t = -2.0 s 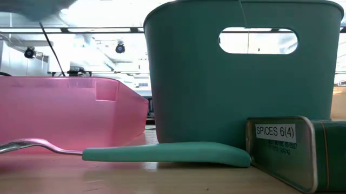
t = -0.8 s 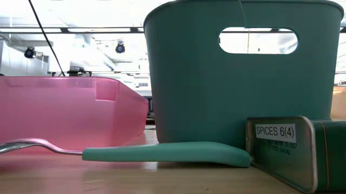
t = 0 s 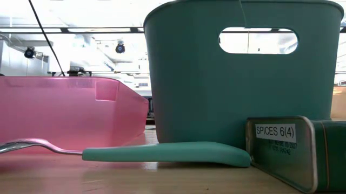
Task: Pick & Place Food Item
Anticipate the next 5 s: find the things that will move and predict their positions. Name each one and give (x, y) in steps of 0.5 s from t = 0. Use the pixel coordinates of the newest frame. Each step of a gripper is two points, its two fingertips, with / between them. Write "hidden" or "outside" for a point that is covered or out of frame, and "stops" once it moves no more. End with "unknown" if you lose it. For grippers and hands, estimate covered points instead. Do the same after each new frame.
silver snack bag: hidden hidden hidden hidden hidden (258, 25) (263, 35) (297, 49) hidden hidden hidden
robot's right gripper: outside outside outside outside outside outside outside (285, 22)/(285, 22) (296, 48)/(296, 48) (291, 61)/(291, 61) (287, 73)/(287, 73)

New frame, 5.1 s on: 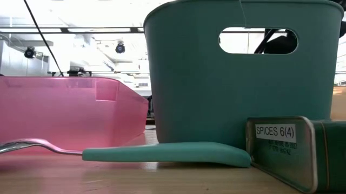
green plastic basket: (243, 75) (243, 75) (243, 75) (243, 75) (243, 75) (242, 76) (240, 76) (237, 77) (228, 80) (219, 83) (214, 85)
robot's right gripper: (286, 75)/(286, 75) (284, 84)/(284, 84) (285, 89)/(287, 87) (278, 79)/(288, 75) (273, 39)/(278, 46) outside outside (306, 47)/(306, 47) (270, 54)/(270, 54) (271, 53)/(271, 53) (307, 29)/(306, 30)

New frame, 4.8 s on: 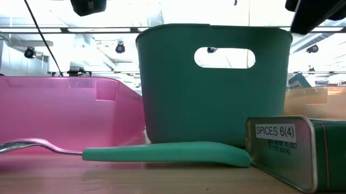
green plastic basket: (214, 85) (214, 85) (214, 85) (214, 85) (214, 85) (211, 86) (209, 87) (205, 89) stops
green spice tin: (302, 153) (302, 153) (302, 153) (302, 153) (302, 153) (302, 153) (302, 153) (302, 153) (306, 152) (301, 104) (289, 30)
robot's left gripper: outside outside outside outside outside (106, 1)/outside (105, 1)/outside (104, 1)/outside (104, 1)/outside (101, 0)/outside outside
robot's right gripper: (292, 43)/(292, 43) (345, 19)/(344, 20) (329, 2)/(327, 4) outside outside/(339, 60) outside/(314, 121) outside/(297, 129) outside/(322, 154) outside/(316, 150) outside outside/(289, 43)

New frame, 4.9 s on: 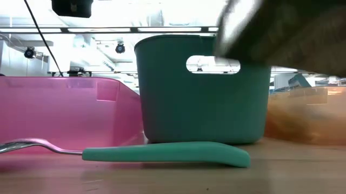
robot's right gripper: outside/(312, 76) outside outside outside outside outside outside outside outside outside outside

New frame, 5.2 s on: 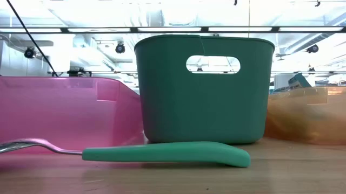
green spice tin: hidden (194, 26) (201, 65) hidden hidden hidden hidden hidden hidden hidden hidden
robot's left gripper: outside outside outside outside outside outside outside (90, 1)/outside (88, 61)/(97, 49) (100, 86)/(101, 84) (67, 78)/(68, 70)
robot's right gripper: outside (193, 21)/(199, 26) (196, 77)/(202, 78) (194, 94)/(199, 95) (199, 103)/(202, 103) (195, 104)/(203, 103) (192, 98)/(200, 98) (194, 68)/(202, 72) (184, 13)/(194, 20) outside/(205, 8) outside/(214, 4)

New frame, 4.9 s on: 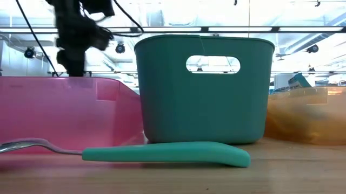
robot's left gripper: (77, 83)/(81, 76) outside outside outside outside outside outside outside outside outside outside
robot's right gripper: outside/(214, 4) outside/(215, 7) outside/(215, 8) outside/(216, 8) (221, 0)/(225, 9) (223, 1)/(224, 9) outside outside outside outside outside

